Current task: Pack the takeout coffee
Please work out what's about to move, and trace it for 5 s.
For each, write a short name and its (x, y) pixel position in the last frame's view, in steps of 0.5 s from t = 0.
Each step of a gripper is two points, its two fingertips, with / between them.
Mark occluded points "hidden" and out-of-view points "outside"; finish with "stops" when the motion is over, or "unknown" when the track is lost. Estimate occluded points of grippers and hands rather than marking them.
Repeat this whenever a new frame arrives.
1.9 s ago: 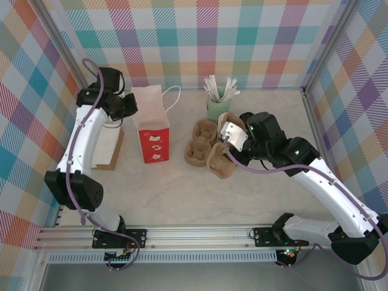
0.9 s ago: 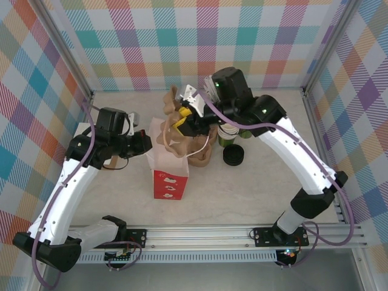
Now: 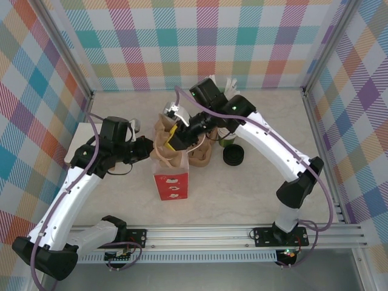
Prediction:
brown pulp cup carrier: (167, 141) (162, 143) (165, 146) (167, 151) (170, 154) (173, 156) (176, 159) (178, 160) (178, 162) (178, 165) (179, 167)
robot's left gripper: (153, 149)/(155, 148) (148, 151)/(151, 150) (148, 154)/(149, 153) (150, 154)/(150, 154) (154, 152)/(154, 152) stops
robot's right gripper: (166, 146)/(168, 141) (162, 149)/(164, 145) (167, 149)/(170, 144) (170, 151)/(173, 145) (173, 159)/(175, 152) (177, 163)/(178, 156) (182, 167)/(183, 160) (184, 170)/(185, 163) (185, 172)/(186, 165) (187, 175)/(188, 166) (188, 179)/(189, 170)

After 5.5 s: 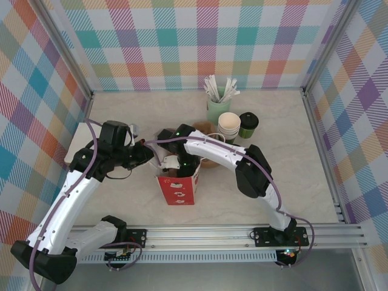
red and white paper bag: (176, 167) (174, 163) (174, 160) (175, 159) (178, 159) (181, 162) stops
robot's left gripper: (154, 154)/(154, 154) (155, 149)/(155, 149) (155, 146)/(155, 146) (155, 147)/(155, 147) (157, 145)/(157, 145) (160, 154)/(160, 154) (160, 154)/(162, 153) (153, 147)/(166, 141) (142, 135)/(159, 130) (139, 130)/(158, 128) (145, 116)/(164, 119)
robot's right gripper: (189, 182)/(190, 171) (187, 181)/(188, 165) (184, 178)/(186, 158) (184, 174)/(187, 153) (186, 171)/(189, 149) (173, 159)/(177, 135) (172, 145)/(180, 119) (201, 132)/(221, 113) (234, 146)/(259, 136) (238, 155)/(262, 150) (241, 154)/(265, 152)

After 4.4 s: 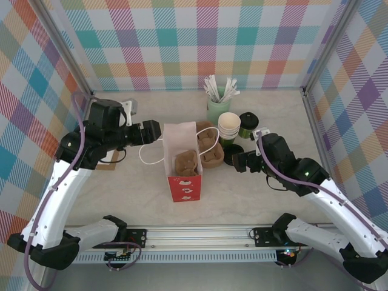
red and white paper bag: (182, 161) (182, 161) (182, 161) (184, 160) (182, 157) (171, 162) (174, 162) (178, 168) (179, 173) (178, 177) (172, 169)
brown pulp cup carrier: (186, 168) (186, 168) (186, 168) (186, 166) (181, 159) (173, 155) (178, 159) (179, 172) (179, 180) (179, 185) (173, 175)
robot's left gripper: (140, 132)/(159, 129) (143, 120)/(162, 122) (162, 112)/(178, 123) (178, 124)/(181, 127) (164, 131)/(164, 131) (157, 131)/(157, 131) (157, 134)/(157, 134) (157, 141)/(157, 141) (142, 138)/(157, 138) (144, 144)/(159, 147) (150, 141)/(150, 141)
robot's right gripper: (237, 155)/(262, 149) (241, 154)/(265, 151) (241, 156)/(265, 154) (242, 157)/(266, 155) (242, 159)/(265, 157) (240, 160)/(263, 158) (237, 154)/(261, 152) (240, 155)/(264, 154) (239, 157)/(263, 156) stops

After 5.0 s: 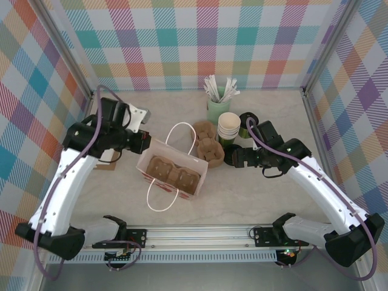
red and white paper bag: (172, 169) (158, 183) (165, 180) (174, 174) (183, 169) stops
brown pulp cup carrier: (173, 175) (159, 173) (171, 179) (179, 179) (184, 177) stops
green coffee cup with black lid: (248, 125) (248, 125) (248, 125) (248, 125) (248, 125) (247, 125) (247, 125) (247, 125) (247, 125) (250, 124) (257, 126)
robot's left gripper: (150, 141)/(150, 141) (145, 146)/(145, 146) (153, 146)/(153, 146) (154, 135)/(159, 137) (138, 126)/(156, 131) (133, 147)/(152, 147) (131, 146)/(150, 147) (131, 146)/(150, 146) (131, 146)/(150, 146) (131, 146)/(150, 146) (134, 147)/(153, 146)
robot's right gripper: (238, 159)/(262, 157) (246, 157)/(270, 157) (245, 157)/(269, 158) (248, 156)/(271, 157) (247, 140)/(269, 140) (243, 132)/(263, 131) (240, 126)/(259, 125) (238, 123)/(258, 122) (238, 126)/(257, 125) (239, 125)/(256, 123) (248, 125)/(267, 123)

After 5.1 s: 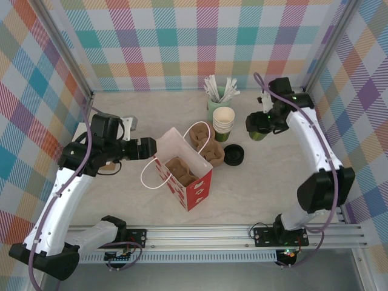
green coffee cup with black lid: (259, 127) (252, 134) (222, 139) (195, 147) (179, 159) (182, 165) (185, 167) (187, 169) (186, 170) (187, 172) (189, 172)
robot's left gripper: (136, 147)/(154, 146) (141, 146)/(159, 144) (145, 145)/(159, 144) (147, 146)/(160, 145) (148, 149)/(159, 148) (148, 150)/(159, 149) (148, 150)/(159, 149) (148, 150)/(159, 149) (149, 149)/(159, 148) stops
robot's right gripper: (250, 128)/(270, 126) (247, 139)/(268, 136) (220, 140)/(240, 134) (178, 154)/(198, 144) (173, 164)/(192, 155) (175, 167)/(194, 159) (178, 170)/(197, 162) (177, 173)/(196, 165) (178, 178)/(196, 167) (181, 177)/(198, 165) (182, 181)/(198, 169)

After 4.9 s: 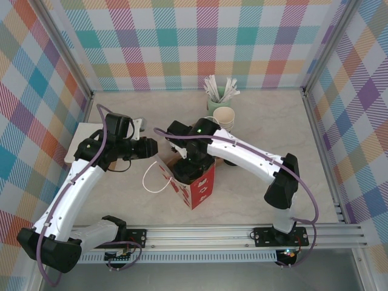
green coffee cup with black lid: (189, 172) (189, 173) (190, 175) (191, 178) (191, 179) stops
robot's right gripper: (183, 179)/(200, 167) (180, 181)/(196, 170) (183, 184)/(199, 172) (184, 186)/(200, 174) (185, 188)/(201, 176) stops

